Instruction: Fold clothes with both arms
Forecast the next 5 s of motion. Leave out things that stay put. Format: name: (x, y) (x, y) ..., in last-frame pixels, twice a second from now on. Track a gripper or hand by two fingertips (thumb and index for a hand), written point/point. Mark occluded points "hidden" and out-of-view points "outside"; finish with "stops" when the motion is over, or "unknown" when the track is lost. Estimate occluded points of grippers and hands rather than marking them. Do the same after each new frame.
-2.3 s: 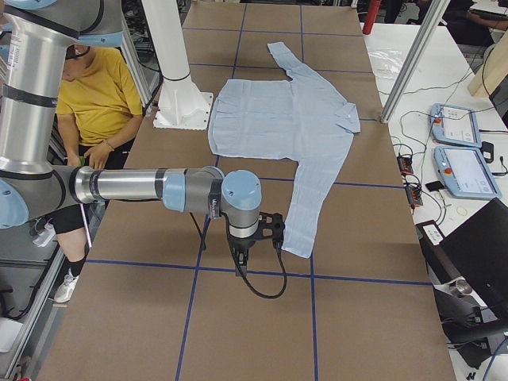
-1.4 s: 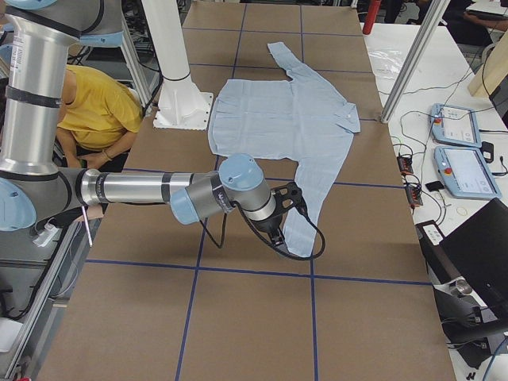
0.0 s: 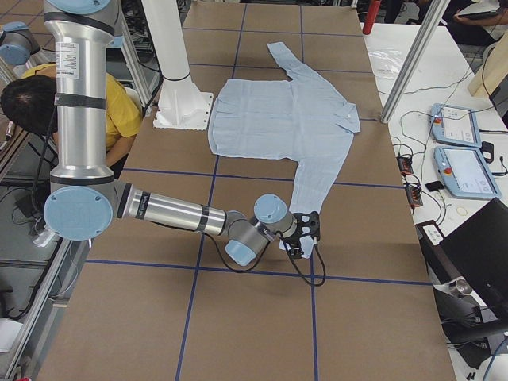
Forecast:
light blue shirt: (289, 129) (289, 129) (289, 129) (288, 128) (288, 125) (287, 123) (286, 121) (285, 119) stops
hand on the left: outside outside outside outside outside (101, 152)/(99, 164) (99, 148)/(99, 161) (96, 143)/(98, 156) (93, 138)/(98, 150) stops
robot's right gripper: (300, 233)/(301, 254) (292, 243)/(291, 257) (292, 240)/(291, 252) (294, 238)/(294, 239) (314, 212)/(314, 212) (338, 136)/(338, 136) (323, 98)/(323, 98) (317, 88)/(317, 88) (307, 85)/(307, 85) (302, 83)/(302, 88) (321, 82)/(320, 95)

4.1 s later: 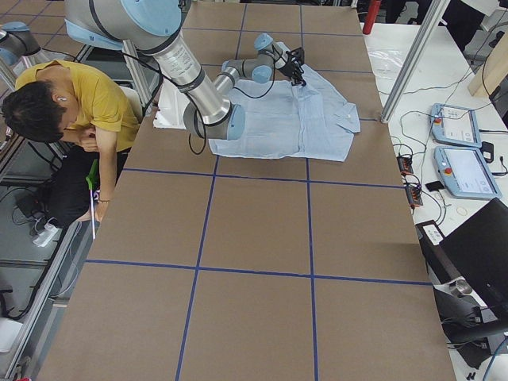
robot's left gripper: outside outside outside outside/(288, 2) (286, 16)/(283, 20) (279, 33)/(278, 37) (273, 42)/(273, 45) (271, 44)/(271, 47) stops
robot's right gripper: (305, 85)/(305, 85) (303, 81)/(303, 88) (328, 86)/(327, 100) (347, 116)/(351, 134) (340, 154)/(347, 175) (332, 166)/(337, 188) stops

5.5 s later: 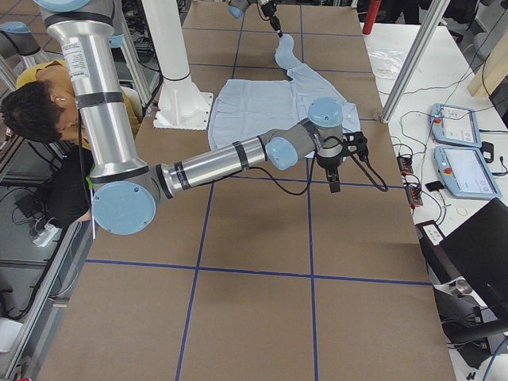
robot's left gripper: (282, 38)/(281, 38) (303, 48)/(303, 48) (318, 76)/(318, 76) (303, 97)/(303, 97) (289, 111)/(289, 111) (288, 111)/(287, 113) (289, 103)/(286, 109) (280, 77)/(275, 83) (256, 69)/(254, 75) (240, 72)/(238, 80) (234, 76)/(232, 83)
robot's right gripper: (329, 168)/(334, 191) (329, 168)/(334, 191) (328, 170)/(333, 192) (328, 171)/(332, 193) (328, 171)/(332, 193) (328, 169)/(332, 191) (322, 153)/(324, 175) (292, 134)/(290, 153) (264, 132)/(259, 149) (255, 129)/(250, 146) (254, 127)/(250, 144)

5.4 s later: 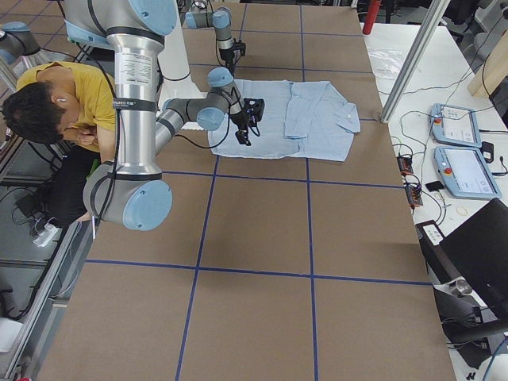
robot's right gripper: (254, 128)/(250, 145) (253, 128)/(249, 145) (253, 128)/(249, 145) (251, 130)/(246, 147) (241, 138)/(235, 154) (228, 143)/(224, 154) (225, 146)/(222, 154) (221, 148)/(219, 155) (218, 151)/(216, 156) stops

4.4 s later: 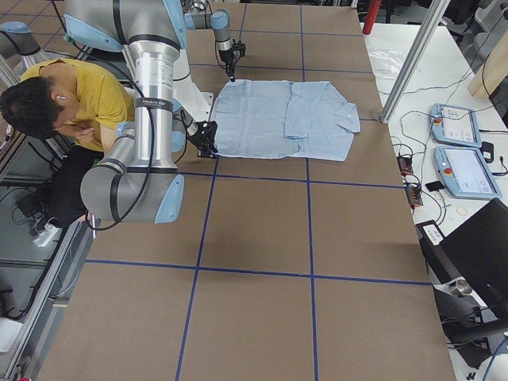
light blue shirt: (283, 121) (283, 121) (280, 118) (274, 114) (269, 109) (270, 109) (280, 112) (289, 115) stops
hand on the left: (89, 127)/(94, 135) outside outside outside outside (32, 211)/(37, 217) stops
robot's left gripper: (234, 82)/(234, 82) (234, 82)/(234, 82) (234, 82)/(234, 82) (232, 76)/(232, 76) (219, 48)/(219, 48) (228, 46)/(228, 46) (261, 54)/(261, 54) (285, 54)/(285, 54) (301, 72)/(301, 72) (305, 76)/(305, 76) (305, 76)/(305, 76)
robot's right gripper: (217, 153)/(215, 158) (216, 154)/(215, 156) (216, 152)/(216, 153) (217, 143)/(217, 143) (207, 123)/(207, 123) (214, 104)/(214, 104) (252, 100)/(252, 100) (290, 102)/(290, 102) (316, 128)/(316, 128) (322, 147)/(322, 147) (323, 149)/(322, 152)

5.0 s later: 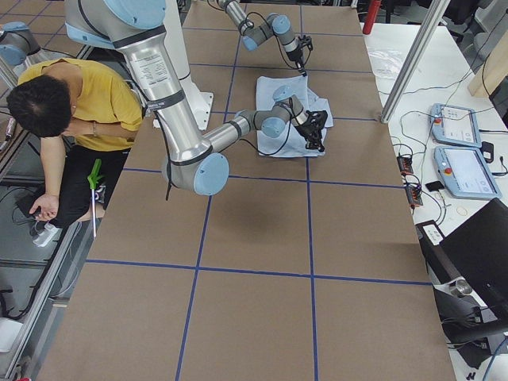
light blue shirt: (291, 117) (291, 117) (291, 117) (291, 117) (291, 117) (291, 117) (295, 111) (302, 101) (307, 95) (311, 95) (314, 95)
robot's left gripper: (305, 76)/(305, 76) (304, 72)/(303, 77) (284, 68)/(282, 75) (265, 76)/(264, 82) (263, 80)/(262, 84) (260, 83)/(260, 84) (269, 77)/(269, 77) (307, 63)/(306, 63) (341, 67)/(341, 67) (350, 73)/(350, 73) (348, 51)/(344, 61)
robot's right gripper: (323, 150)/(322, 151) (323, 135)/(320, 146) (321, 129)/(317, 144) (320, 128)/(317, 144) (321, 129)/(317, 144) (320, 129)/(317, 144) (319, 129)/(316, 144) (316, 128)/(313, 143) (315, 127)/(312, 143) (315, 124)/(312, 139) (318, 114)/(314, 129)

